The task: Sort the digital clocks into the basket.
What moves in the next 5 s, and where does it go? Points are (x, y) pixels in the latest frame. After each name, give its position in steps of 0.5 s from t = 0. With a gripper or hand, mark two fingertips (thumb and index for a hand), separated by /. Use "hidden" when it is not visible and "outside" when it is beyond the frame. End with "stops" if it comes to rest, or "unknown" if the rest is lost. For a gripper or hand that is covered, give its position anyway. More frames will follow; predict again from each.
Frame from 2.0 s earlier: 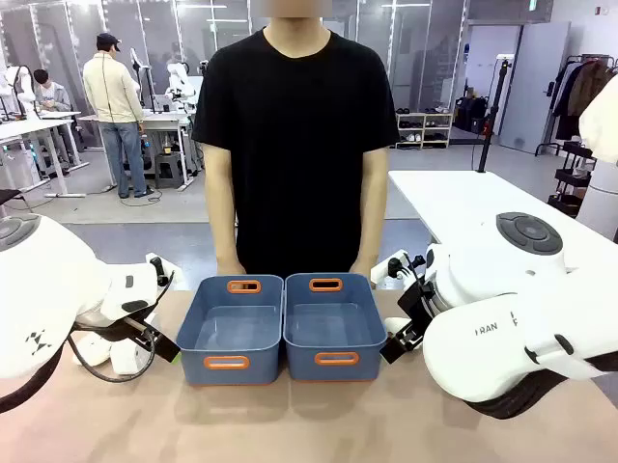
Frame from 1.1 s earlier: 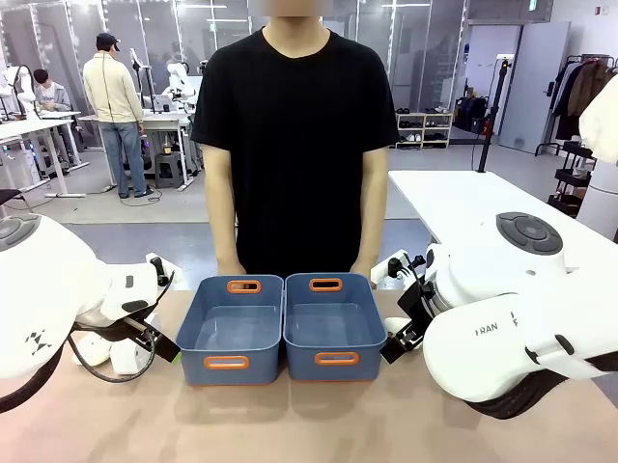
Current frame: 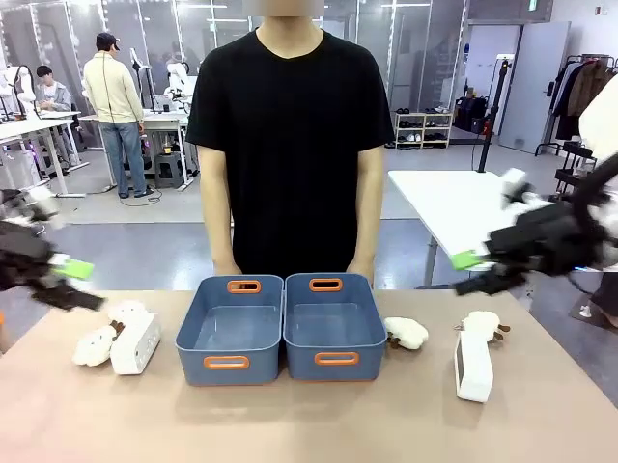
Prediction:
white cloud plush toy: (406, 333) (406, 333) (406, 333) (406, 333) (406, 334) (406, 335) (399, 305) (341, 255) (271, 282) (231, 330) (231, 329)
hand on the left: (240, 287)/(232, 301) (238, 287)/(230, 301) (240, 287)/(231, 301) (243, 286)/(234, 300) (247, 285)/(238, 298) (251, 283)/(242, 296) (260, 279)/(253, 293) (266, 274)/(259, 290) (256, 270)/(250, 285) (243, 274)/(238, 286) (243, 288)/(237, 301)
hand on the right: (349, 284)/(356, 298) (347, 285)/(354, 299) (348, 285)/(356, 299) (358, 291)/(366, 307) (372, 303)/(382, 321) (387, 314)/(398, 335) (387, 292)/(396, 310) (335, 244)/(333, 262) (260, 276)/(263, 292) (241, 313)/(251, 326) (315, 271)/(319, 284)
robot's left gripper: (93, 280)/(106, 306) outside outside outside outside outside outside outside outside outside outside
robot's right gripper: (452, 291)/(451, 265) (608, 328)/(616, 286) outside stops

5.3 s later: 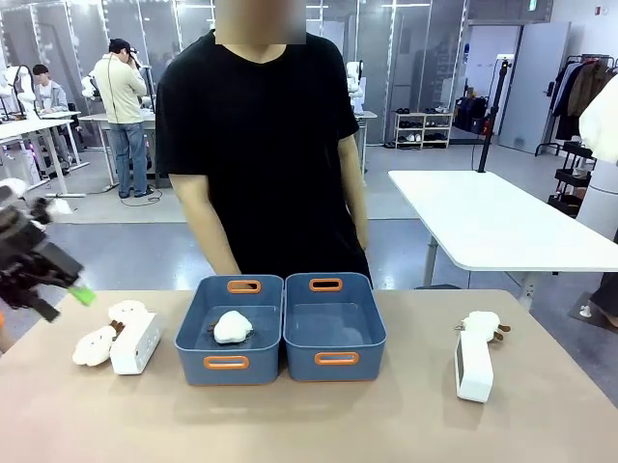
white digital clock: (136, 343) (136, 343) (136, 343) (136, 343) (140, 343) (141, 342) (141, 342) (141, 342) (141, 342) (135, 332) (112, 306)
white cloud plush toy: (127, 315) (127, 315) (127, 315) (127, 315) (127, 315) (145, 303) (187, 292) (248, 301) (254, 335) stops
hand on the left: (243, 296)/(237, 310) (248, 292)/(241, 306) (253, 288)/(245, 302) (245, 275)/(235, 287) (175, 290)/(155, 294) (166, 294)/(141, 300) (202, 289)/(181, 302) (266, 291)/(256, 312) (272, 309)/(266, 329) (274, 265)/(271, 278) (245, 276)/(239, 289)
hand on the right: (359, 246)/(360, 259) (368, 261)/(368, 273) (378, 277)/(376, 287) (373, 287)/(376, 301) (372, 288)/(376, 303) (360, 287)/(365, 302) (352, 285)/(359, 299) (359, 281)/(365, 295) (376, 281)/(381, 295) (388, 285)/(394, 299) (367, 282)/(373, 297)
robot's left gripper: (85, 303)/(53, 318) (136, 305)/(98, 309) (162, 333)/(123, 335) (150, 359)/(125, 358) (148, 356)/(134, 355) (152, 355)/(130, 355) (152, 355)/(130, 355) (152, 355)/(130, 355) (152, 355)/(130, 355) (149, 347)/(127, 347) (116, 317)/(94, 321)

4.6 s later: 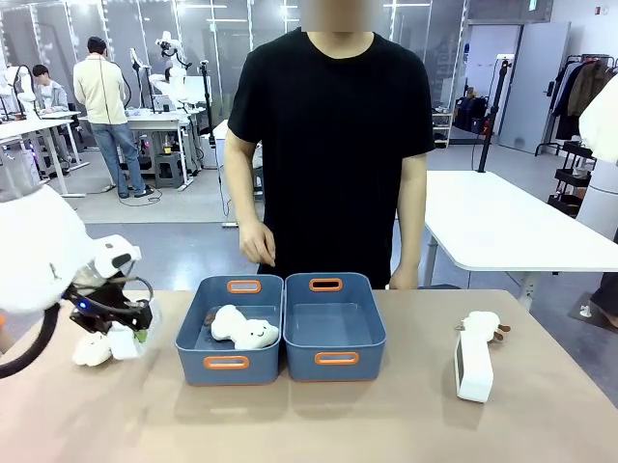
white digital clock: (133, 328) (106, 301) (212, 267) (308, 279) (303, 297) (322, 327) stops
white cloud plush toy: (483, 327) (483, 327) (483, 327) (483, 327) (483, 327) (483, 327) (483, 327) (483, 327) (477, 321) (454, 305) (378, 282)
hand on the left: (274, 256)/(272, 266) (238, 281)/(231, 294) (229, 281)/(222, 294) outside outside outside outside outside (287, 272)/(280, 287) (278, 275)/(270, 290) (255, 276)/(247, 290)
hand on the right: (390, 286)/(396, 300) (361, 282)/(367, 296) (358, 276)/(366, 291) (359, 276)/(366, 291) (364, 279)/(370, 294) (380, 285)/(386, 299) (414, 294)/(429, 307) (447, 304)/(472, 315) (462, 307)/(489, 320) (443, 297)/(461, 314) (372, 272)/(381, 293)
robot's left gripper: (145, 341)/(123, 342) (115, 312)/(93, 316) (212, 277)/(193, 285) (319, 290)/(298, 295) (321, 308)/(291, 310) (334, 294)/(298, 298) (336, 294)/(300, 300) (236, 275)/(211, 300) (27, 262)/(32, 303) outside outside

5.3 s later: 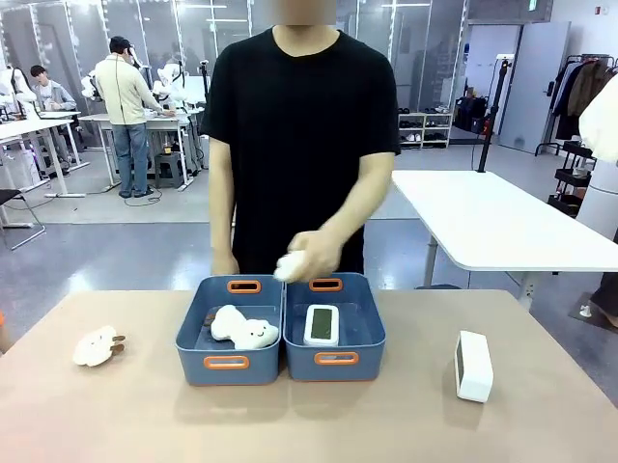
white digital clock: (473, 367) (473, 367) (473, 367) (473, 367) (473, 367) (473, 367) (473, 367) (474, 367) (472, 354) (414, 292) (350, 288)
white cloud plush toy: (295, 265) (228, 328) (209, 341) stops
hand on the left: (237, 274)/(229, 287) (221, 271)/(213, 286) (240, 275)/(234, 289) (272, 280)/(263, 294) (270, 284)/(263, 297) (248, 286)/(240, 299) (257, 283)/(249, 297) (217, 277)/(208, 288) (161, 286)/(148, 288) (133, 322)/(85, 336) (129, 342)/(99, 363)
hand on the right: (291, 251)/(293, 276) (225, 317)/(229, 330) (298, 243)/(289, 258) (386, 274)/(387, 288) (387, 277)/(389, 288) (377, 282)/(382, 293) (377, 284)/(382, 295) (383, 289)/(388, 303) (374, 288)/(380, 302) (336, 285)/(342, 300) (330, 276)/(335, 291)
robot's right gripper: outside outside (613, 333)/(592, 294) (549, 338)/(502, 324) (539, 339)/(490, 326) (517, 356)/(468, 341) (501, 372)/(451, 359) (476, 385)/(467, 383) (476, 376)/(466, 373) (418, 304)/(400, 293) (349, 308)/(332, 298)

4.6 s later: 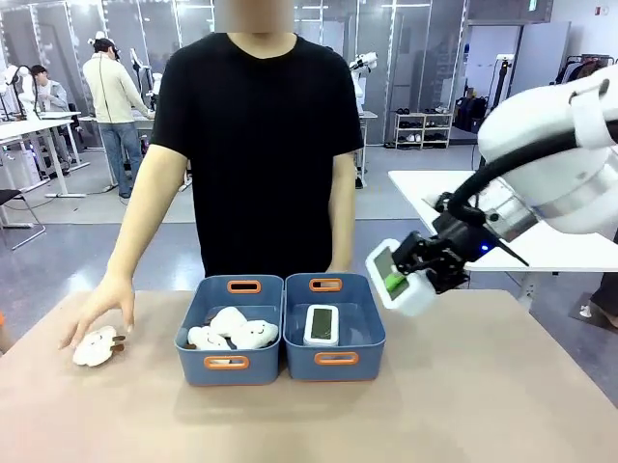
white digital clock: (400, 278) (337, 290) (404, 261) (491, 251) (592, 254) (548, 252) (417, 273) (357, 295) (351, 315) (353, 324) (360, 326)
white cloud plush toy: (98, 346) (107, 345) (146, 308) (192, 304) (243, 323) (249, 317) stops
hand on the left: (129, 330)/(72, 348) (128, 345)/(105, 367) (161, 311)/(142, 325) (207, 304)/(193, 320) (263, 316)/(255, 339) (263, 265)/(256, 282) (241, 270)/(233, 285) (231, 285)/(223, 299) (225, 287)/(218, 301) (237, 284)/(230, 297) (264, 279)/(256, 293)
hand on the right: (327, 285)/(333, 299) (330, 274)/(336, 288) (335, 279)/(342, 294) (352, 282)/(359, 295) (377, 283)/(383, 294) (392, 285)/(398, 298) (371, 280)/(378, 294) (351, 276)/(358, 290) (347, 275)/(354, 290) outside outside
robot's right gripper: (403, 299)/(386, 288) (343, 309)/(325, 300) (386, 283)/(370, 271) (451, 251)/(440, 234) (578, 264)/(574, 243) (558, 273)/(554, 252) (392, 283)/(376, 270) (360, 313)/(339, 306) (367, 317)/(333, 306) stops

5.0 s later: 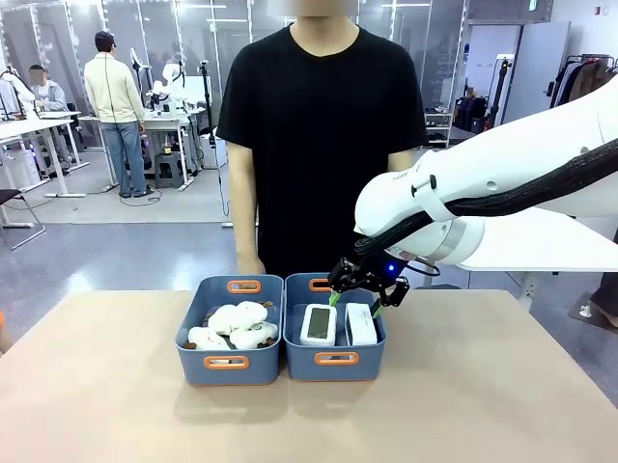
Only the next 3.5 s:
hand on the left: (264, 279)/(256, 293) (254, 280)/(246, 294) (244, 282)/(237, 295) (237, 283)/(230, 297) stops
robot's right gripper: (370, 315)/(332, 303) (370, 315)/(332, 303) (378, 305)/(341, 288) (474, 309)/(457, 266) (579, 320)/(584, 269) (598, 315)/(609, 265) stops

